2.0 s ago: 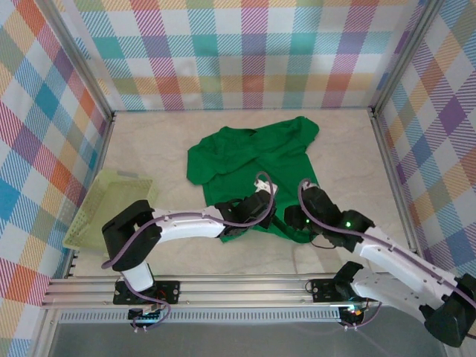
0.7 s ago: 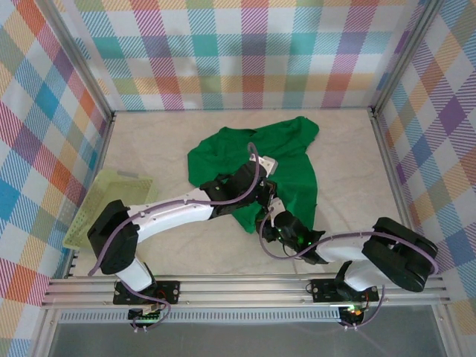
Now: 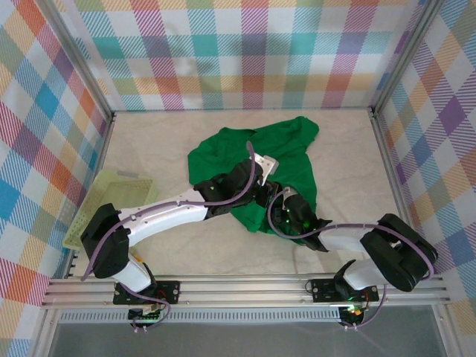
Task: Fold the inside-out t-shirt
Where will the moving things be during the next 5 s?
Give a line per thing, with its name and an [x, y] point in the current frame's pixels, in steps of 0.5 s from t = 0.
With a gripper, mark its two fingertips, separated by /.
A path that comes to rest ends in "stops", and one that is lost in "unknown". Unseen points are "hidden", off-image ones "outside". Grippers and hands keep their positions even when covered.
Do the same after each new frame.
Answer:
green t-shirt: [260, 172] [262, 170] [265, 173] [268, 175] [270, 172] [271, 172] [273, 172] [273, 172] [258, 174] [247, 177] [250, 173]
robot's left gripper: [273, 184]/[274, 185] [280, 176]/[281, 176] [282, 173]/[282, 173] [290, 163]/[290, 163] [290, 163]/[290, 163] [289, 161]/[289, 161] [287, 157]/[287, 157] [254, 127]/[254, 127] [208, 122]/[208, 122] [208, 143]/[208, 143] [198, 154]/[198, 154]
robot's right gripper: [268, 205]/[278, 203] [262, 196]/[274, 193] [262, 176]/[274, 174] [253, 168]/[269, 166] [250, 162]/[270, 166] [251, 161]/[273, 167] [254, 160]/[272, 164] [264, 176]/[265, 176] [257, 187]/[258, 187] [253, 181]/[254, 181] [259, 174]/[260, 174]

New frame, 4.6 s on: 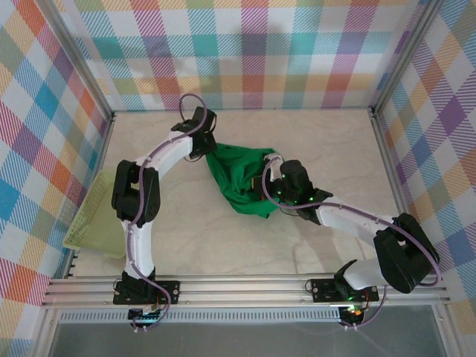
green t-shirt: [245, 177] [251, 171] [257, 179] [261, 190] [260, 189] [260, 186] [262, 185] [260, 188] [259, 191] [259, 193] [259, 195]
robot's left gripper: [203, 148]/[203, 148] [199, 156]/[199, 156] [196, 164]/[201, 163] [233, 155]/[256, 158] [252, 170]/[253, 170] [230, 131]/[230, 131] [220, 169]/[221, 169] [230, 180]/[230, 180] [233, 189]/[233, 189] [220, 195]/[232, 195] [227, 183]/[239, 183]
robot's right gripper: [253, 180]/[254, 179] [262, 168]/[263, 168] [291, 154]/[292, 154] [269, 166]/[269, 165] [272, 163]/[273, 163] [296, 144]/[296, 144] [308, 179]/[308, 179] [294, 180]/[313, 186] [253, 185]/[271, 183] [266, 182]/[272, 182] [274, 191]/[274, 191]

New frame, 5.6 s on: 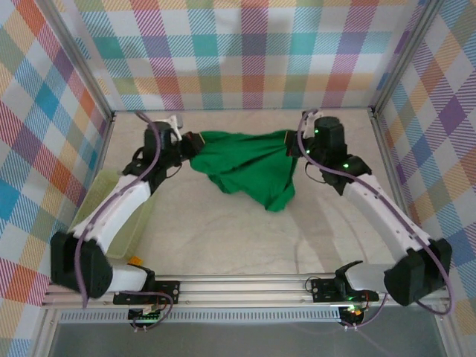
green t-shirt: [249, 164] [244, 180] [249, 183] [257, 181] [265, 180] [264, 181] [264, 183] [264, 186] [256, 186] stops
robot's left gripper: [202, 139]/[202, 139] [223, 189]/[227, 188] [228, 179]/[249, 185] [241, 176]/[245, 177] [233, 167]/[243, 169] [229, 182]/[252, 191] [253, 190]/[256, 191] [232, 178]/[233, 179] [219, 180]/[219, 180] stops
robot's right gripper: [288, 135]/[289, 135] [286, 176]/[287, 176] [284, 183]/[285, 184] [284, 167]/[284, 167] [289, 143]/[290, 143] [262, 148]/[263, 148] [264, 145]/[265, 145] [261, 142]/[273, 143] [247, 195]/[254, 194] [252, 200]/[258, 199] [258, 199]/[262, 198]

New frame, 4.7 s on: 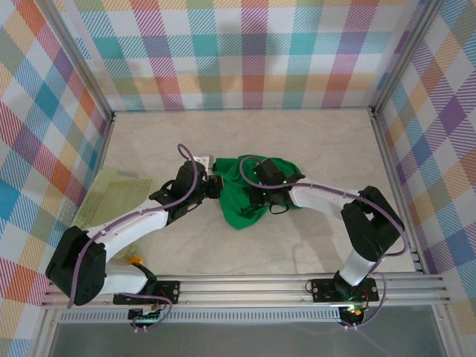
robot's left gripper: [219, 179]/[219, 179] [219, 179]/[220, 179] [215, 170]/[215, 170] [207, 158]/[207, 158] [218, 180]/[219, 180] [216, 177]/[217, 177] [217, 175]/[217, 175] [217, 179]/[218, 179] stops
robot's right gripper: [253, 198]/[261, 197] [261, 198]/[262, 198] [259, 181]/[260, 181] [285, 167]/[285, 167] [282, 166]/[290, 168] [265, 186]/[271, 186] [259, 188]/[266, 189] [259, 183]/[265, 184] [258, 175]/[261, 175] [255, 179]/[264, 180] [261, 182]/[261, 182]

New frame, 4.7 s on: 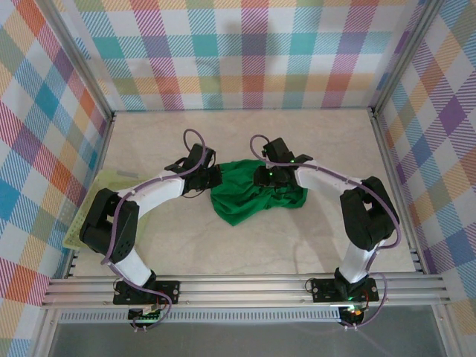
robot's left gripper: [218, 179]/[218, 179] [219, 179]/[219, 179] [227, 168]/[227, 168] [219, 185]/[219, 185] [220, 183]/[220, 183] [220, 183]/[221, 183] [220, 183]/[221, 183] [220, 183]/[221, 183] [220, 183]/[220, 183] [218, 179]/[218, 179] [215, 177]/[215, 177]
robot's right gripper: [256, 181]/[264, 182] [263, 179]/[263, 179] [278, 160]/[279, 160] [255, 162]/[256, 162] [258, 164]/[264, 164] [256, 178]/[260, 178] [249, 173]/[257, 171] [247, 175]/[258, 171] [253, 177]/[257, 175] [258, 166]/[258, 166] [262, 176]/[264, 175]

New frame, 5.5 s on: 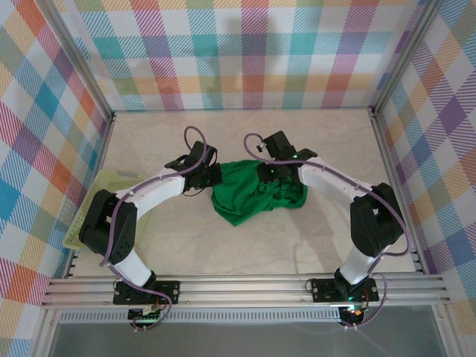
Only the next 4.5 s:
green t-shirt: [256, 188] [256, 188] [256, 188] [255, 188] [255, 188] [253, 186] [242, 175] [239, 182] stops
robot's left gripper: [215, 177]/[215, 177] [215, 177]/[215, 177] [215, 175]/[216, 175] [216, 173]/[220, 172] [216, 177]/[225, 174] [217, 162]/[217, 162] [201, 124]/[201, 124] [198, 152]/[211, 151] [207, 181]/[227, 181] [214, 188]/[229, 187]
robot's right gripper: [261, 174]/[266, 173] [262, 176]/[267, 174] [265, 173]/[265, 173] [276, 182]/[277, 182] [281, 192]/[282, 192] [284, 175]/[285, 174] [292, 152]/[293, 152] [260, 146]/[261, 146] [264, 165]/[279, 163] [253, 184]/[267, 180]

